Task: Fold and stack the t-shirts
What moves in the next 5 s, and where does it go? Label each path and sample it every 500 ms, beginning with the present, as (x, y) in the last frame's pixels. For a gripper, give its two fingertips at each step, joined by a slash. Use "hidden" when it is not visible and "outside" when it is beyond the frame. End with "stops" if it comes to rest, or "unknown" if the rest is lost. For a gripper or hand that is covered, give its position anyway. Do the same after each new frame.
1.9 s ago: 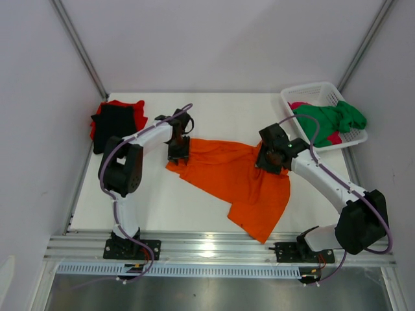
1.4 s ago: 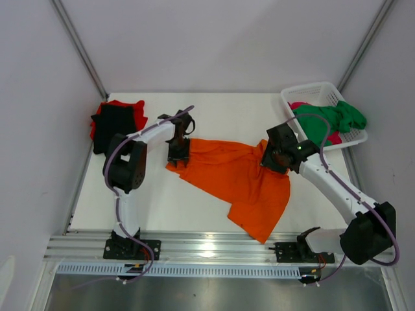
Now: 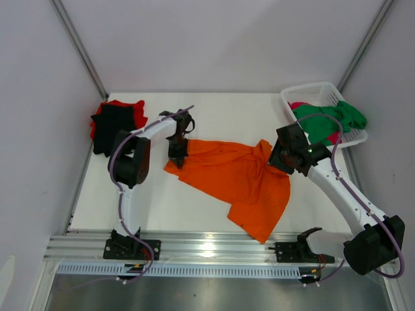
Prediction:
robot's left gripper: (181, 168)/(181, 168) (184, 160)/(184, 160) (185, 137)/(185, 137) (182, 139)/(182, 139) (175, 147)/(175, 147) (176, 148)/(176, 148) (177, 151)/(177, 151) (177, 154)/(177, 154) (177, 157)/(177, 157) (177, 157)/(177, 157) (180, 124)/(180, 124)
robot's right gripper: (270, 163)/(279, 167) (270, 158)/(279, 162) (262, 150)/(270, 154) (261, 143)/(269, 146) (261, 139)/(269, 143) (267, 150)/(274, 155) (270, 145)/(277, 151) (264, 151)/(269, 158) (263, 153)/(267, 157) (267, 152)/(267, 152) (278, 133)/(278, 133)

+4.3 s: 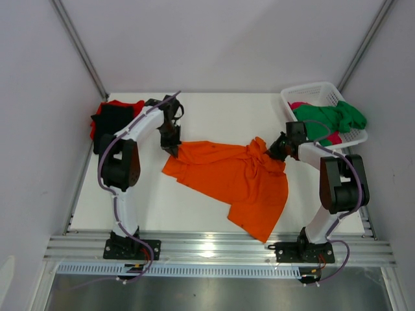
orange t-shirt: (236, 181) (233, 177) (232, 169) (232, 153) (232, 137) (236, 137) (238, 147) (231, 163) (225, 168) (219, 162) (216, 159)
robot's left gripper: (177, 157)/(177, 157) (179, 137)/(179, 137) (177, 124)/(177, 124) (172, 102)/(172, 102) (166, 97)/(166, 97) (151, 104)/(151, 104) (154, 110)/(154, 110) (176, 130)/(176, 130) (185, 128)/(185, 128) (183, 110)/(183, 110) (176, 127)/(192, 117)
robot's right gripper: (266, 153)/(266, 153) (274, 142)/(274, 142) (282, 124)/(282, 124) (292, 109)/(292, 109) (304, 97)/(304, 97) (341, 82)/(341, 82) (325, 81)/(325, 81) (287, 110)/(287, 110) (272, 122)/(272, 122) (270, 131)/(270, 131) (264, 134)/(271, 136)

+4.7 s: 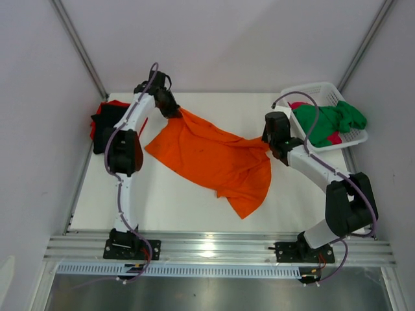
robot's left gripper: (182, 116)/(182, 116) (177, 128)/(193, 119) (173, 119)/(190, 110) (171, 129)/(189, 121) (169, 131)/(188, 123) (168, 128)/(187, 119) (168, 123)/(187, 114) (168, 116)/(187, 106) (169, 146)/(190, 139) (163, 163)/(184, 158) (166, 160)/(186, 156)
robot's right gripper: (269, 132)/(269, 132) (261, 134)/(271, 136) (269, 130)/(280, 133) (241, 159)/(250, 160) (230, 167)/(239, 169) (234, 186)/(243, 188) (224, 189)/(232, 192) (251, 202)/(261, 204) (257, 194)/(267, 198) (241, 188)/(250, 191) (231, 191)/(240, 193)

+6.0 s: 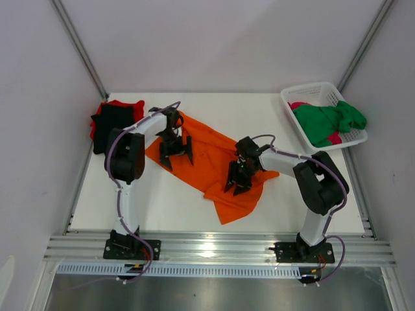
orange t-shirt: (210, 165) (216, 172) (223, 179) (229, 186) (229, 185) (228, 185) (229, 187) (230, 189) (230, 189) (228, 190) (225, 193)
robot's left gripper: (173, 170)/(193, 165) (174, 164)/(193, 159) (174, 163)/(193, 158) (174, 173)/(194, 168) (166, 190)/(186, 187) (167, 193)/(188, 190) (166, 209)/(187, 204) (171, 192)/(192, 189) (173, 191)/(194, 188) (180, 191)/(201, 188) (176, 197)/(197, 191)
robot's right gripper: (225, 192)/(233, 194) (248, 213)/(257, 216) (261, 217)/(270, 221) (258, 206)/(267, 210) (250, 194)/(259, 198) (244, 187)/(252, 191) (243, 188)/(252, 192) (245, 190)/(253, 193) (247, 184)/(261, 189) (254, 168)/(268, 174) (256, 166)/(270, 172)

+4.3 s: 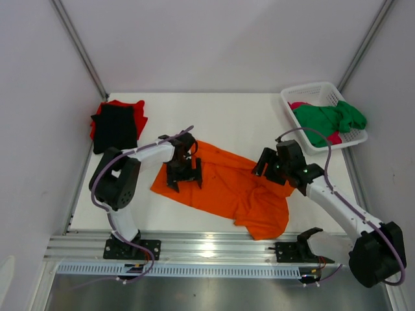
orange t-shirt: (230, 189) (226, 192) (222, 195) (218, 199) (214, 202) stops
robot's left gripper: (180, 191)/(200, 188) (177, 193)/(198, 189) (172, 209)/(193, 202) (167, 221)/(188, 215) (184, 185)/(205, 180) (168, 189)/(190, 186) (153, 182)/(175, 185) (164, 195)/(184, 183) (165, 198)/(174, 178) (160, 184)/(166, 163) (151, 193)/(155, 173)
robot's right gripper: (252, 172)/(266, 177) (255, 167)/(270, 173) (256, 165)/(270, 170) (256, 166)/(270, 171) (255, 165)/(269, 170) (255, 163)/(269, 168) (255, 164)/(269, 169) (255, 165)/(269, 170) (256, 169)/(271, 173) stops

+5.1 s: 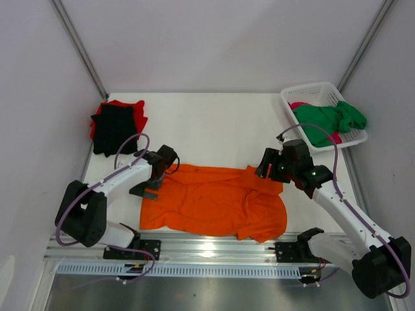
robot's left gripper: (151, 194)/(155, 174) (157, 188)/(159, 183) (159, 184)/(159, 184) (157, 180)/(157, 180) (155, 171)/(159, 164) (157, 189)/(164, 177) (162, 183)/(162, 183) (161, 177)/(161, 177) (159, 154)/(160, 154) (150, 189)/(157, 176) (156, 191)/(161, 180)
robot's right gripper: (256, 172)/(270, 175) (257, 172)/(272, 175) (258, 173)/(273, 176) (258, 173)/(273, 177) (258, 176)/(272, 179) stops

